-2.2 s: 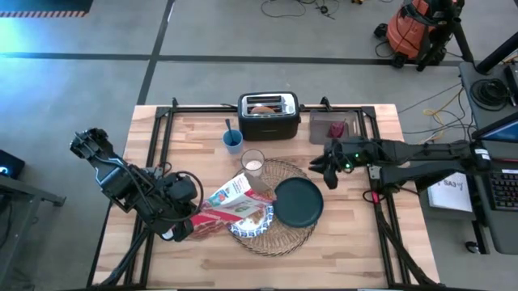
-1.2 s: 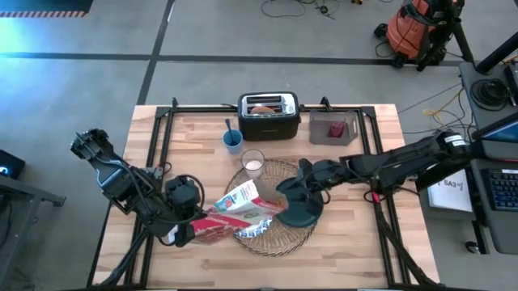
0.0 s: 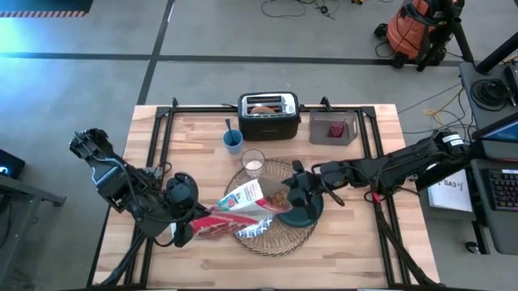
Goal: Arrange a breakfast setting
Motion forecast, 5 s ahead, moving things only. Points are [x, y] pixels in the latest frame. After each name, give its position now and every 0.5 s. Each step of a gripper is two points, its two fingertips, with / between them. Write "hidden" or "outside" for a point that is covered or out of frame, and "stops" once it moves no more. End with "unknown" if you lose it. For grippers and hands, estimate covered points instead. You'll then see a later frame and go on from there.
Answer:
red and white cereal bag: [241, 210] [245, 212] [244, 213] [242, 215] [242, 215] [245, 212] [243, 201] [234, 178] [226, 154] [206, 111] [196, 91]
robot's left gripper: [212, 211]/[212, 211] [213, 207]/[213, 207] [213, 207]/[213, 207] [213, 209]/[213, 210] [218, 210]/[219, 217] [225, 210]/[225, 212] [224, 208]/[224, 208] [222, 201]/[222, 201] [207, 164]/[207, 164] [192, 120]/[192, 120] [190, 102]/[191, 102]
robot's right gripper: [280, 202]/[278, 192] [288, 218]/[282, 208] [285, 212]/[284, 211] [285, 210]/[284, 210] [284, 205]/[283, 204] [283, 205]/[283, 205] [288, 210]/[283, 201] [299, 173]/[300, 162] [304, 170]/[305, 160] [305, 174]/[307, 165] [311, 179]/[313, 170]

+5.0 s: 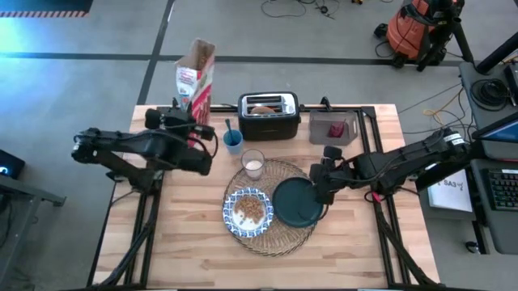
red and white cereal bag: [196, 91] [182, 100] [170, 103] [166, 105] stops
robot's left gripper: [190, 102]/[191, 102] [183, 108]/[183, 108] [172, 115]/[172, 115] [169, 121]/[169, 121] [171, 127]/[175, 127] [175, 153]/[182, 155] [179, 161]/[186, 164] [200, 168]/[206, 173] [222, 171]/[226, 177] [230, 172]/[234, 179] [234, 165]/[237, 172]
robot's right gripper: [311, 179]/[313, 170] [312, 182]/[314, 174] [306, 183]/[307, 175] [304, 183]/[306, 175] [304, 183]/[305, 175] [304, 183]/[305, 175] [304, 183]/[305, 175] [304, 184]/[305, 176] [303, 184]/[305, 176] [300, 166]/[303, 159] [300, 141]/[304, 134]

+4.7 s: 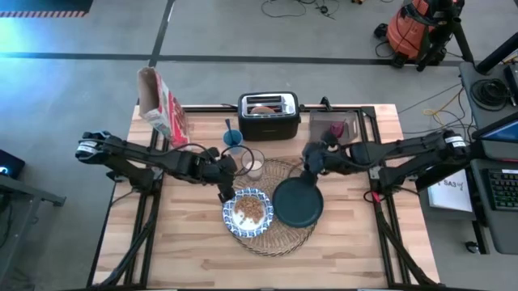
gray translucent plastic container: [333, 128] [333, 128] [333, 128] [333, 128] [333, 128] [333, 128] [337, 136] [341, 144] [343, 154] [342, 169] [341, 175]
dark red apple: [337, 129] [337, 129] [337, 129] hidden hidden hidden hidden hidden [351, 160] [349, 175] [344, 181]
robot's left gripper: [231, 172]/[234, 179] [235, 157]/[239, 164] [232, 134]/[237, 140] [230, 125]/[235, 131] [231, 123]/[236, 130] [231, 123]/[235, 130] [231, 123]/[235, 130] [231, 123]/[235, 130] [231, 121]/[234, 129] [229, 118]/[232, 125] [229, 117]/[232, 125]
robot's right gripper: [300, 158]/[304, 151] [301, 133]/[306, 127] [322, 118]/[328, 113] [332, 127]/[336, 121] [332, 134]/[337, 128] [332, 141]/[335, 135] [335, 143]/[337, 141] [338, 148]/[339, 148] [337, 162]/[337, 162] [333, 181]/[333, 181] [329, 188]/[330, 188]

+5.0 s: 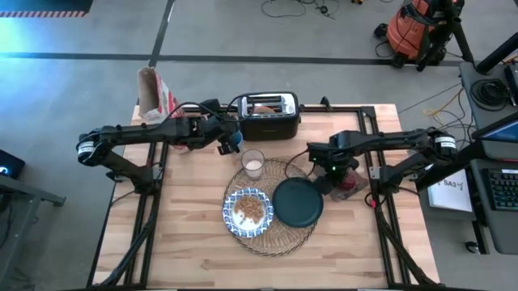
gray translucent plastic container: [341, 175] [341, 175] [341, 175] [341, 175] [340, 178] [337, 185] [336, 195] [342, 220] [352, 243] [358, 249] [364, 255]
dark red apple: [344, 181] [344, 181] [344, 181] [344, 181] [341, 185] [335, 195] [332, 208] [339, 234] [349, 257] [355, 263] [360, 269]
blue and white patterned bowl: [248, 213] [248, 213] [248, 213] [248, 213] [245, 212] [240, 211] [236, 210] stops
dark green plate: [298, 202] [298, 202] [298, 202] [298, 202] [295, 203] [288, 206] [282, 209] stops
robot's right gripper: [329, 188]/[330, 188] [321, 168]/[322, 165] [321, 153]/[322, 146] [320, 154]/[319, 147] [321, 156]/[320, 150] [321, 159]/[321, 159] [331, 170]/[331, 170] [333, 196]/[333, 196] [344, 223]/[344, 223] [356, 235]/[356, 235] [363, 234]/[363, 234]

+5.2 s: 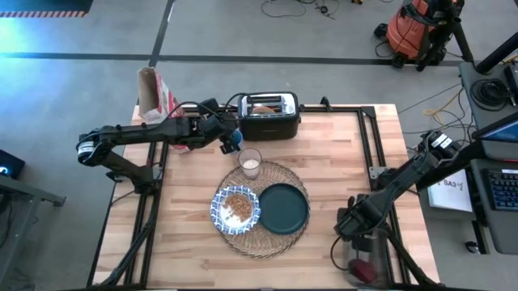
robot's right gripper: [363, 234]/[363, 234] [366, 234]/[365, 231] [375, 229]/[373, 224] [371, 234]/[372, 229] [357, 256]/[360, 246] [364, 267]/[368, 256] [366, 279]/[372, 267] [364, 277]/[369, 265] [312, 205]/[314, 193] [277, 133]/[279, 121] [268, 114]/[270, 103]

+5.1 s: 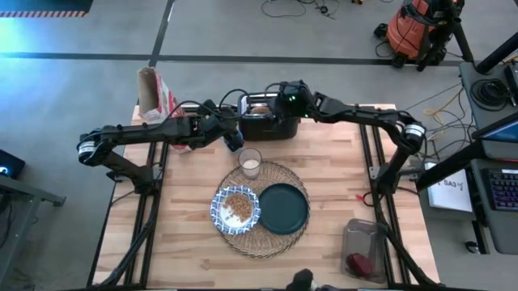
bagel half: [262, 113] [262, 113] [262, 113] [262, 110] [271, 107] [286, 143] [289, 185] [288, 202] [287, 207] [285, 207] [282, 208]
robot's right gripper: [266, 113]/[268, 101] [260, 109]/[263, 99] [262, 107]/[263, 103] [263, 103]/[263, 103] [269, 89]/[270, 89] [284, 131]/[284, 131] [282, 177]/[282, 176] [280, 193]/[280, 193] [282, 197]/[282, 197] [281, 197]/[281, 193] [303, 209]/[304, 204]

